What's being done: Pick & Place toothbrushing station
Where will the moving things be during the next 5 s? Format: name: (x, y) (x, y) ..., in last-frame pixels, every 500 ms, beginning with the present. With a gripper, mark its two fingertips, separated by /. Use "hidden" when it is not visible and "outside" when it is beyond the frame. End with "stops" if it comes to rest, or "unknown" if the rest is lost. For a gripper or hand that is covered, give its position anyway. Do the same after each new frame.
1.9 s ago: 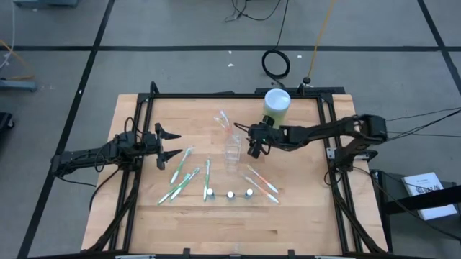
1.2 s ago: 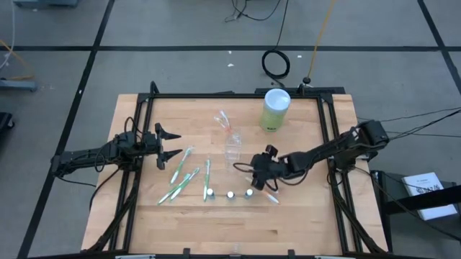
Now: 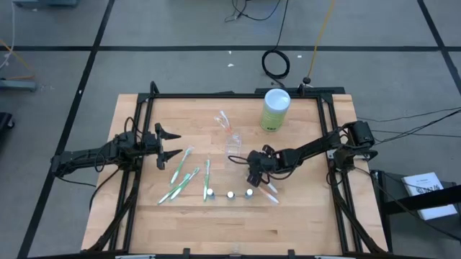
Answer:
orange and white toothbrush: (263, 179) (264, 178) (265, 173) (265, 164) (258, 151) (251, 141) (247, 135) (243, 130) (240, 123) (237, 120) (234, 121)
robot's right gripper: (249, 168)/(252, 162) (250, 166)/(251, 164) (249, 164)/(250, 162) (248, 155)/(249, 154) (240, 141)/(241, 139) (237, 129)/(238, 127) (236, 123)/(237, 122) (231, 120)/(232, 118) (231, 111)/(232, 109) (228, 109)/(229, 107) (226, 109)/(227, 107)

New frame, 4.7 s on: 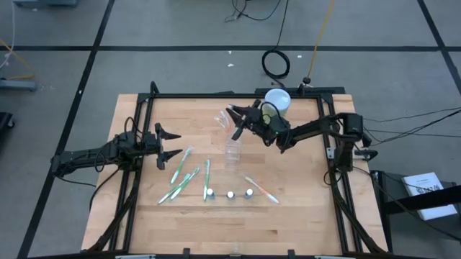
orange and white toothbrush: (235, 120) (233, 122) (232, 125) (231, 128) (230, 129) stops
robot's right gripper: (227, 107)/(228, 106) (226, 110)/(227, 109) (225, 114)/(226, 112) (225, 117)/(226, 116) (225, 119)/(226, 118) (225, 120)/(226, 118) (223, 123)/(227, 116) (221, 128)/(224, 120) (227, 125)/(231, 118) (232, 123)/(237, 116) (233, 126)/(238, 119)

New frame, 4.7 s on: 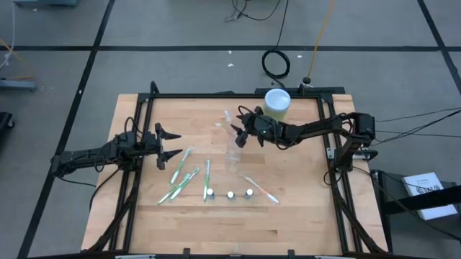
robot's right gripper: (231, 125)/(235, 118) (232, 124)/(236, 117) (229, 122)/(235, 114) (236, 137)/(240, 126) (249, 146)/(253, 138) (250, 136)/(255, 129) (245, 137)/(250, 130) (244, 134)/(248, 127) (244, 158)/(247, 150) (251, 179)/(253, 171) (256, 189)/(257, 180)

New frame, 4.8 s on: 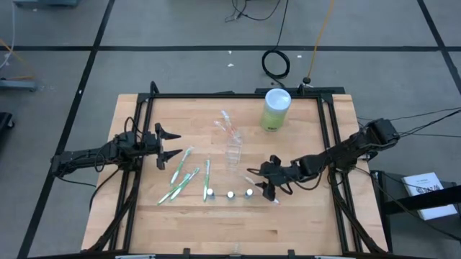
small blue toothpaste tube with white cap: (249, 194) (249, 194) (249, 194) (249, 194) (249, 194) (248, 193) (244, 187) (237, 168) (231, 148) (228, 143) (230, 142)
robot's right gripper: (255, 184)/(257, 175) (255, 199)/(254, 189) (250, 195)/(249, 185) (249, 197)/(248, 187) (248, 198)/(247, 188) (248, 195)/(247, 190) (244, 189)/(243, 186) (239, 169)/(239, 165) (234, 141)/(235, 138) (229, 141)/(229, 138) (228, 140)/(229, 137)

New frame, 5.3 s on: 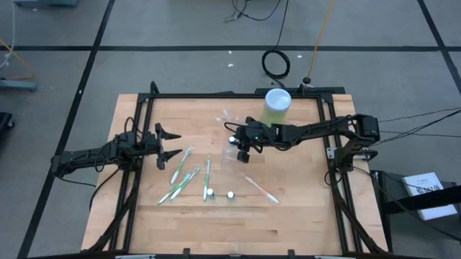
robot's right gripper: (230, 142)/(231, 138) (234, 144)/(235, 141) (229, 143)/(230, 140) (230, 146)/(231, 142) (229, 147)/(231, 143) (231, 146)/(233, 141) (233, 172)/(233, 166) (231, 171)/(231, 165) (231, 166)/(231, 160) (248, 177)/(249, 171) (247, 185)/(248, 177)

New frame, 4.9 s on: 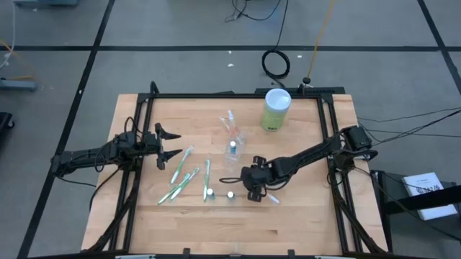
orange and white toothbrush: (262, 190) (262, 189) (263, 183) (264, 164) (254, 140) (243, 127) (237, 127) stops
robot's right gripper: (247, 184)/(248, 177) (247, 183)/(248, 176) (247, 177)/(247, 175) (246, 169)/(246, 168) (238, 135)/(238, 135) (240, 113)/(240, 113) (234, 117)/(234, 117) (233, 118)/(233, 118) (236, 113)/(236, 113) (234, 119)/(234, 119) (234, 121)/(234, 120)

